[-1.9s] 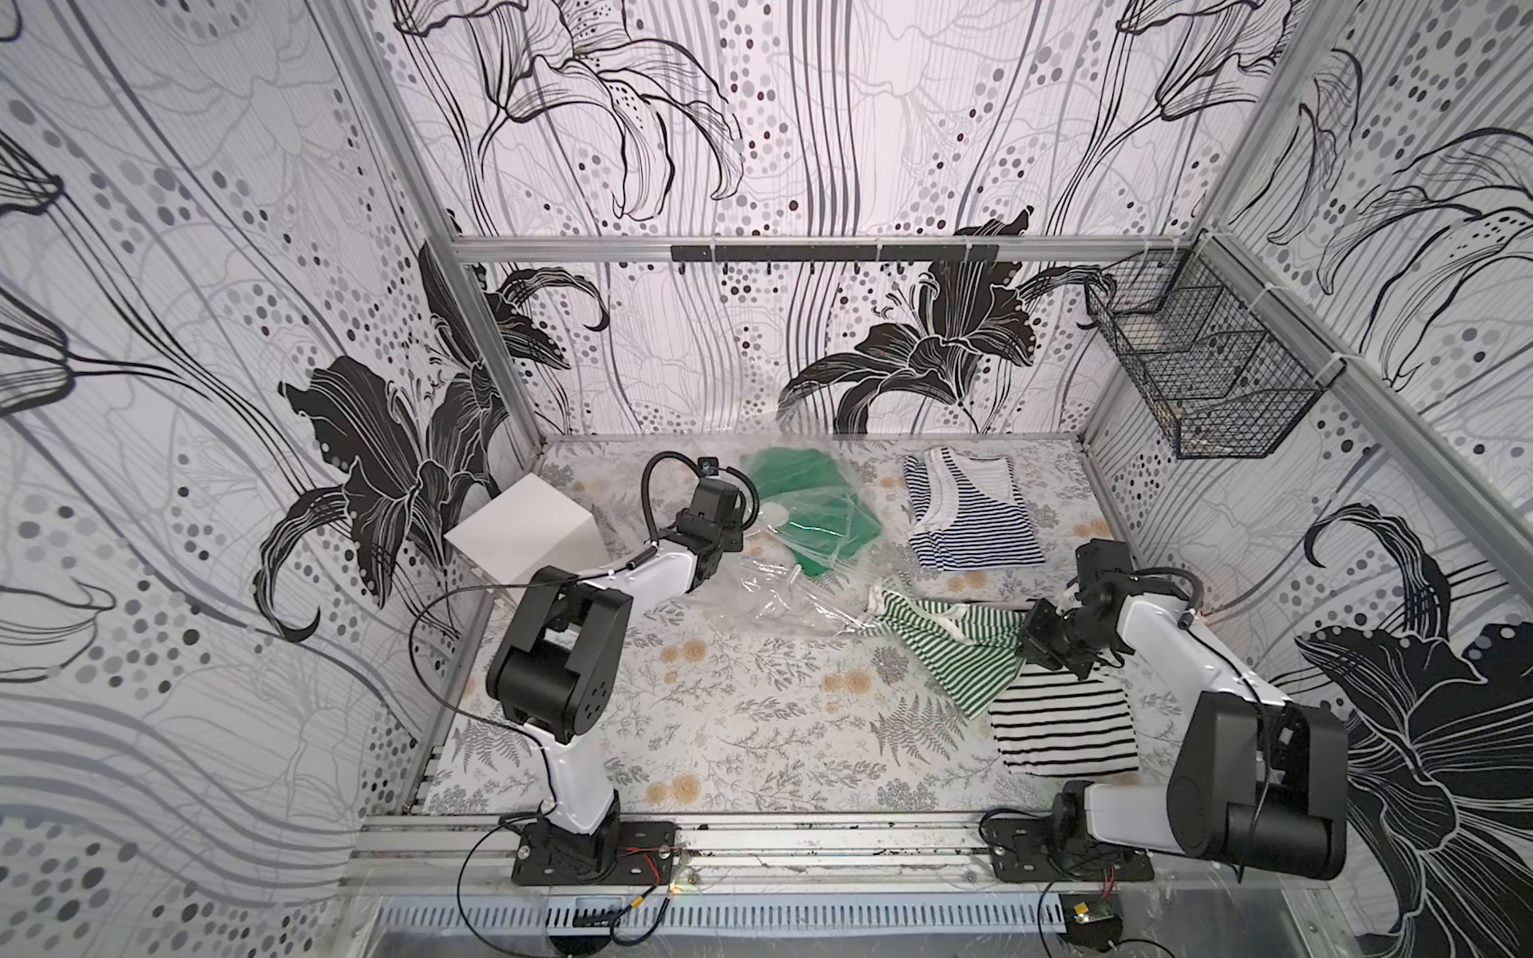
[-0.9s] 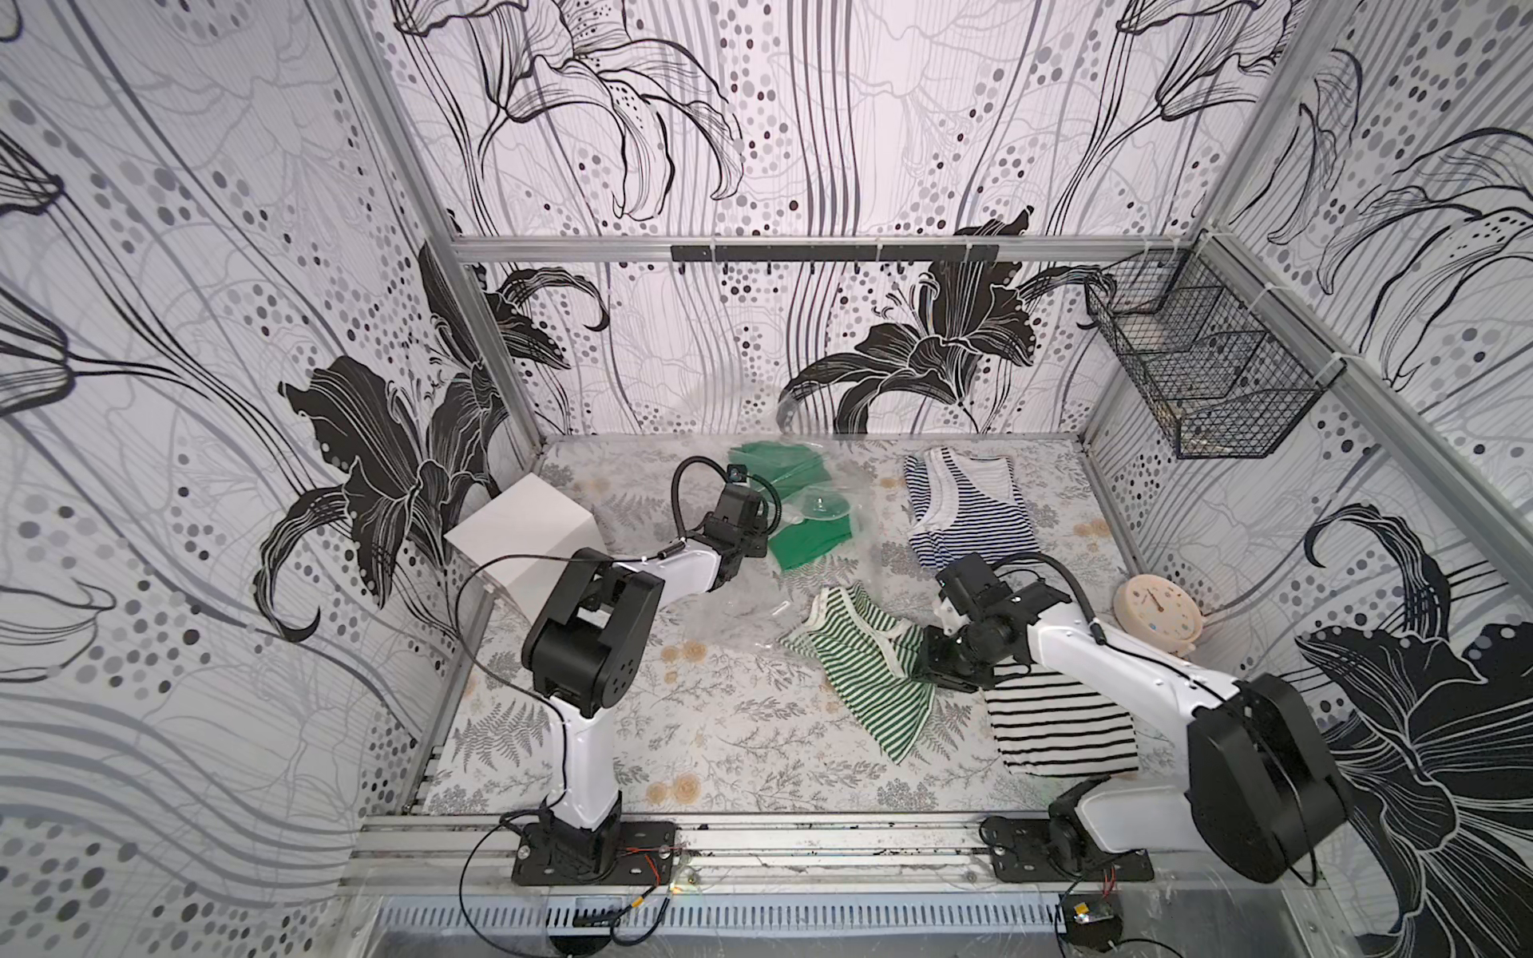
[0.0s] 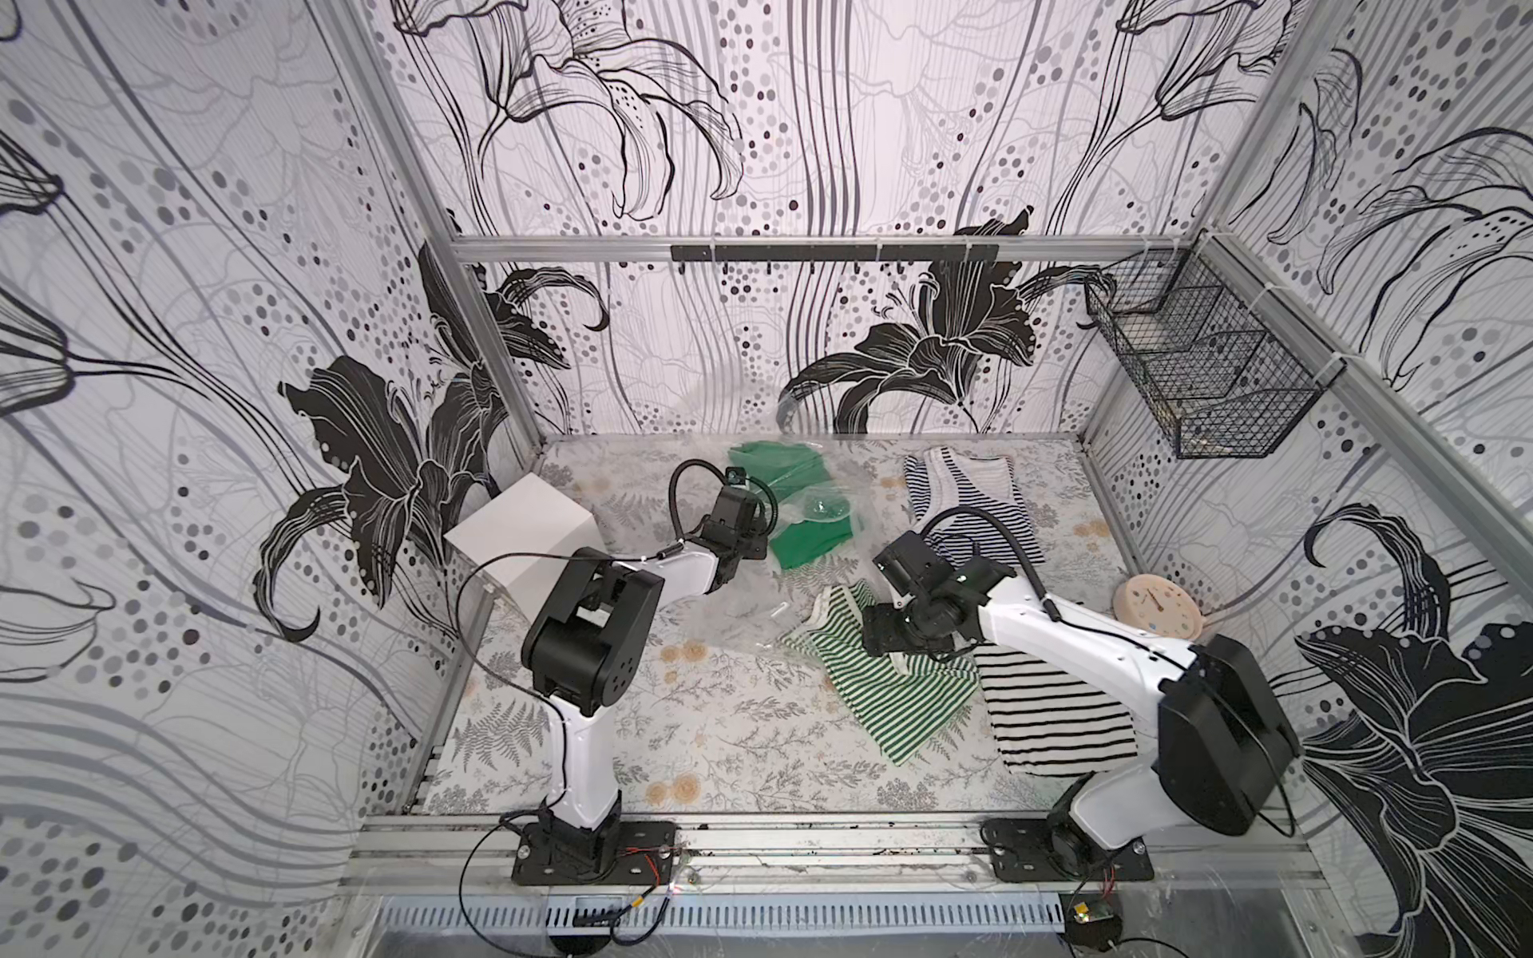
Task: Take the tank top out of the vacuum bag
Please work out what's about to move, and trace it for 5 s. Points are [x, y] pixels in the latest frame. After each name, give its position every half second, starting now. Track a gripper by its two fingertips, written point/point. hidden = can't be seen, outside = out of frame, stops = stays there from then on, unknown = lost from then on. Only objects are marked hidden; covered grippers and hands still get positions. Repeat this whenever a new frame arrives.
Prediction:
green and white striped tank top: [889, 671] [887, 671] [884, 690] [910, 702] [906, 664] [879, 585] [869, 539] [866, 521] stops
solid green tank top: [795, 503] [793, 503] [790, 501] [776, 497] [761, 499] stops
clear plastic vacuum bag: [762, 527] [760, 527] [752, 525] [735, 518] [713, 515] [698, 516] [693, 520] [690, 522] [699, 525] stops
robot's left gripper: [748, 528]/[748, 528] [742, 526]/[742, 526] [731, 517]/[731, 517] [698, 502]/[698, 502] [692, 480]/[692, 480] [685, 488]/[685, 488] [679, 500]/[679, 500] [680, 509]/[680, 509] [702, 518]/[702, 518] [712, 524]/[712, 524] [725, 521]/[725, 521]
robot's right gripper: [865, 643]/[912, 641] [860, 628]/[903, 621] [900, 668]/[902, 668] [950, 686]/[953, 687] [932, 651]/[935, 652] [909, 566]/[911, 567] [896, 513]/[898, 514] [882, 519]/[918, 535] [814, 558]/[853, 566] [747, 586]/[780, 593] [758, 551]/[782, 561]

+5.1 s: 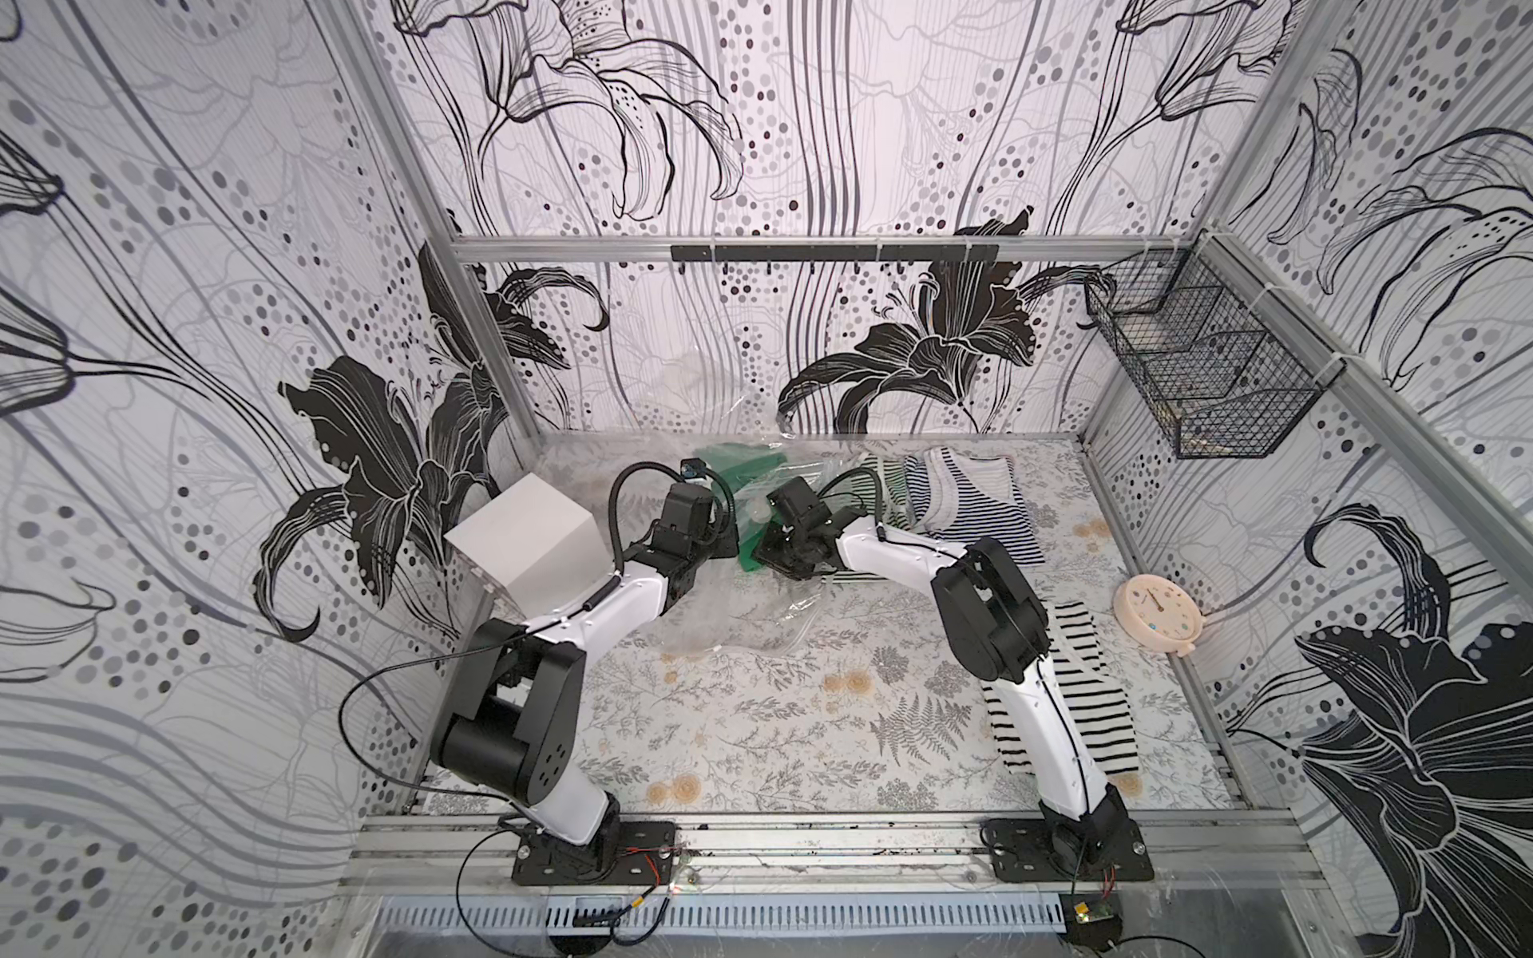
solid green tank top: [752, 503] [746, 509] [743, 536] [774, 570] [805, 632] [807, 638] [805, 641] [831, 656] [875, 680] [895, 693] [899, 699]
robot's left gripper: [725, 521]/[725, 521] [729, 528]/[729, 528] [727, 543]/[727, 543] [719, 542]/[719, 542] [721, 539]/[721, 539] [724, 540]/[724, 540] [727, 540]/[727, 540] [724, 538]/[724, 538] [706, 541]/[706, 541] [699, 541]/[699, 541] [692, 542]/[692, 542]
robot's right gripper: [757, 551]/[778, 561] [758, 549]/[760, 550] [758, 578]/[760, 579] [806, 603]/[809, 603] [846, 693]/[862, 691] [834, 660]/[877, 658] [819, 657]/[846, 658] [844, 669]/[848, 669] [924, 697]/[929, 698] [927, 698]/[975, 713] [873, 625]/[917, 625]

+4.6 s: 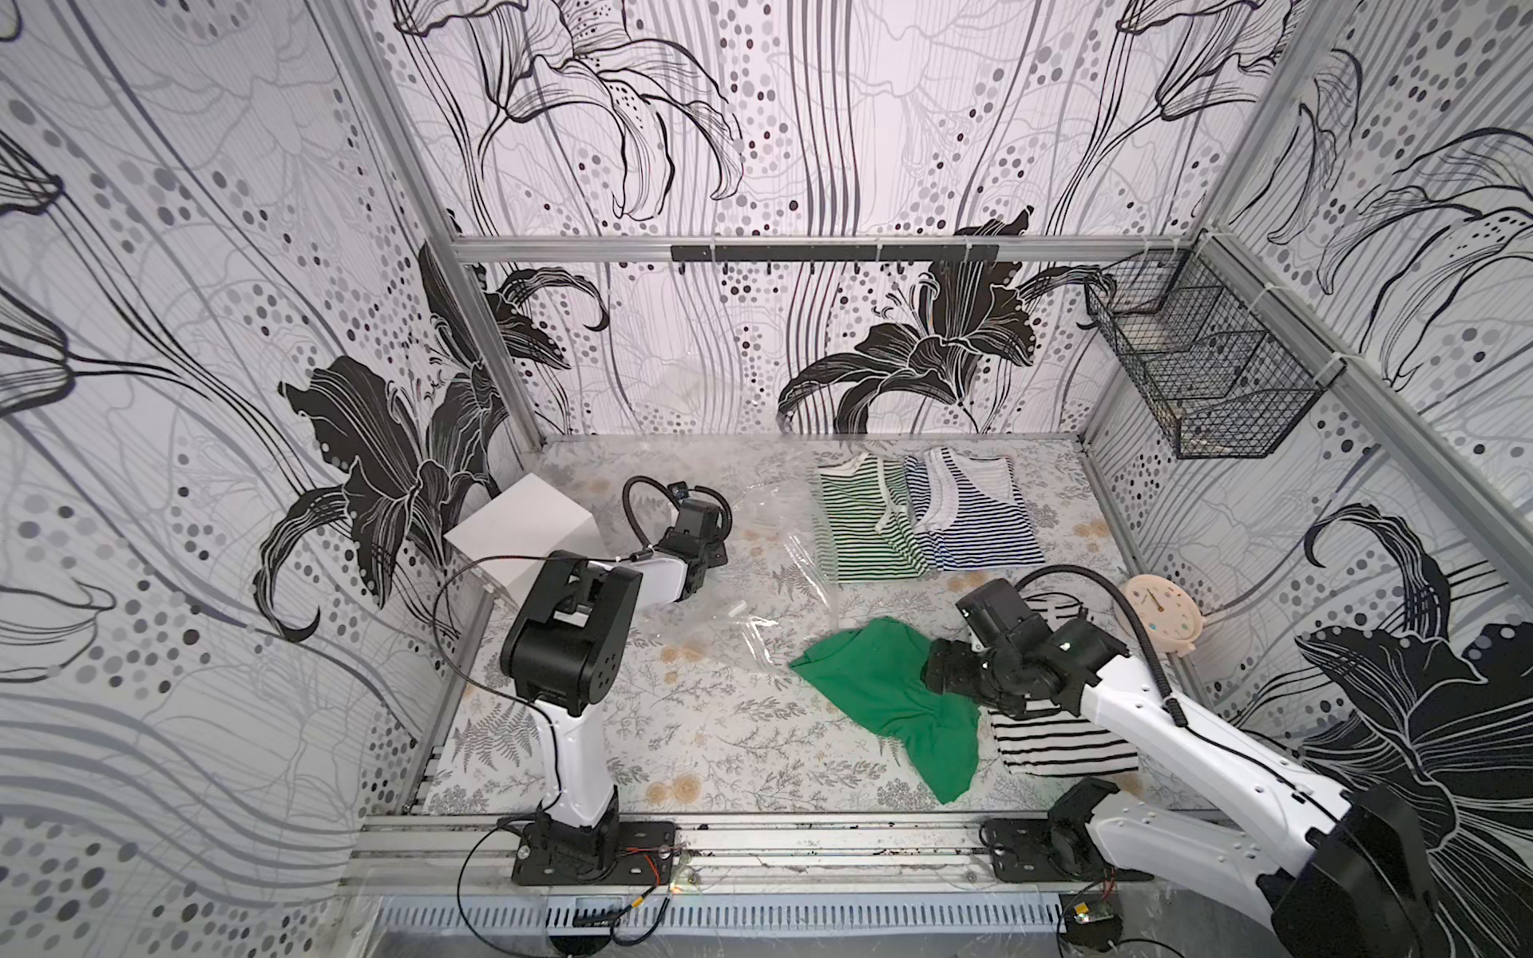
solid green tank top: [898, 695] [900, 701] [906, 699] [919, 686] [927, 672] [926, 663] [925, 663] [894, 678] [873, 686] [880, 689] [887, 693]
robot's right gripper: [922, 678]/[975, 693] [868, 628]/[910, 627] [869, 635]/[881, 633] [911, 614]/[914, 614] [945, 597]/[949, 599] [927, 583]/[962, 599] [890, 650]/[924, 653] [864, 696]/[896, 695] [838, 698]/[882, 690] [922, 755]/[946, 755] [924, 699]/[971, 708]

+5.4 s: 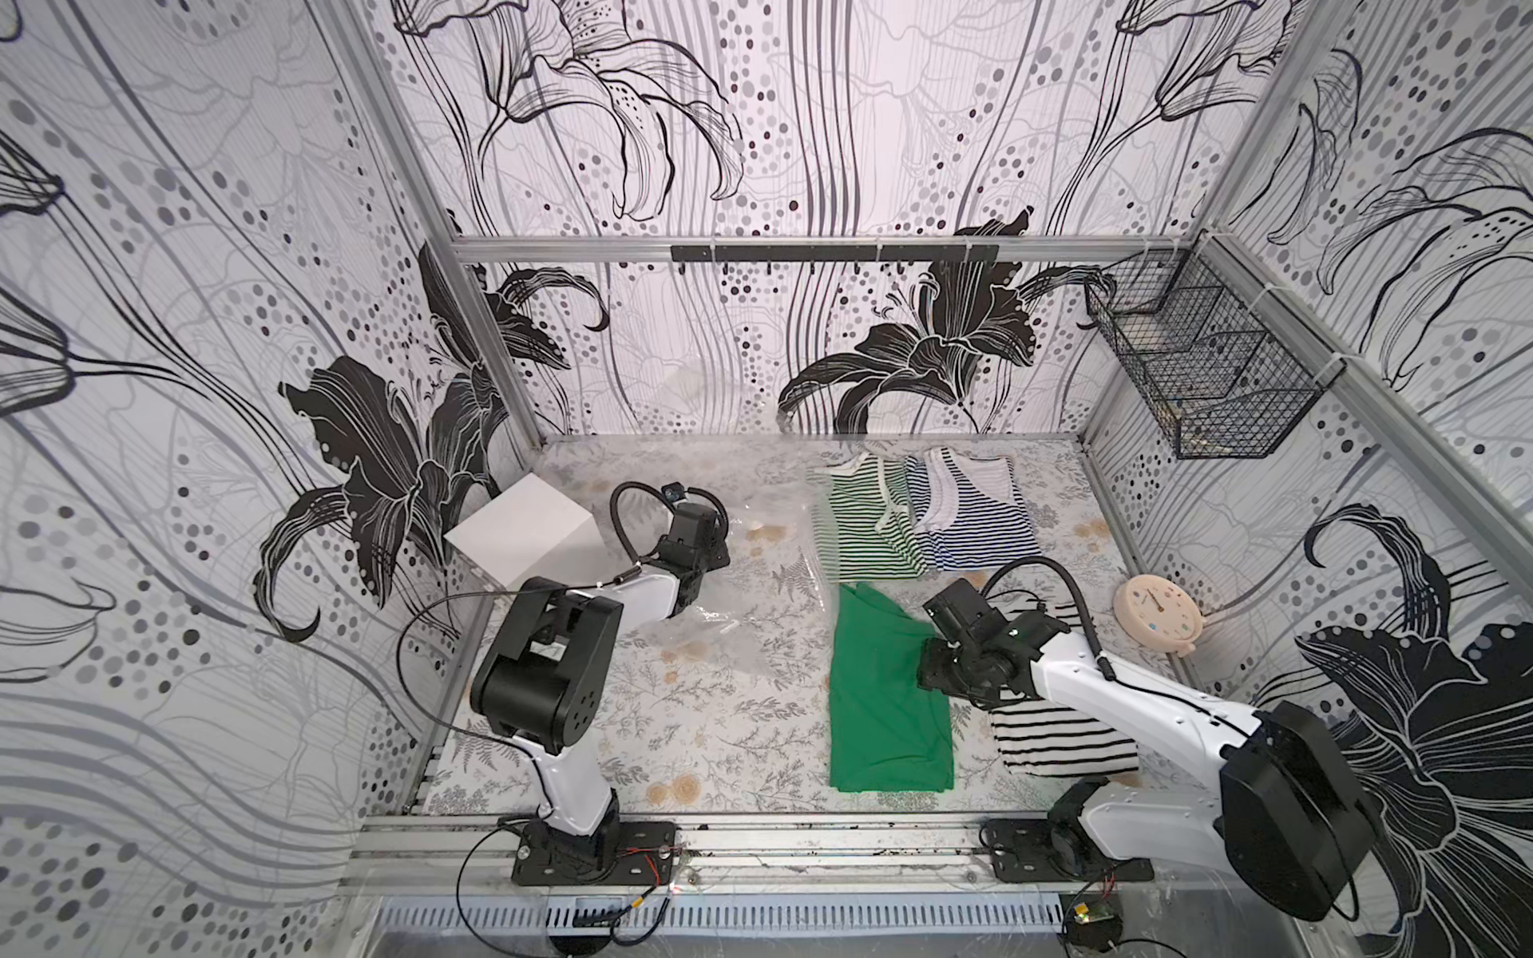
clear plastic vacuum bag: [709, 532] [716, 525] [714, 527] [716, 537] [722, 547] [733, 553] stops
robot's left gripper: [705, 539]/[705, 539] [712, 503]/[763, 499] [689, 530]/[744, 524] [692, 637]/[733, 630] [669, 674]/[700, 665] [642, 677]/[699, 659] [622, 611]/[685, 602] [591, 588]/[650, 579] [593, 565]/[648, 558] stops
robot's right gripper: [918, 676]/[955, 685] [919, 653]/[968, 666] [898, 603]/[952, 609] [842, 534]/[891, 535] [810, 515]/[849, 519] [884, 541]/[928, 556] [967, 545]/[1027, 554] [1006, 573]/[1067, 583] [1010, 564]/[1069, 576] [993, 570]/[1051, 576] [983, 567]/[1040, 568]

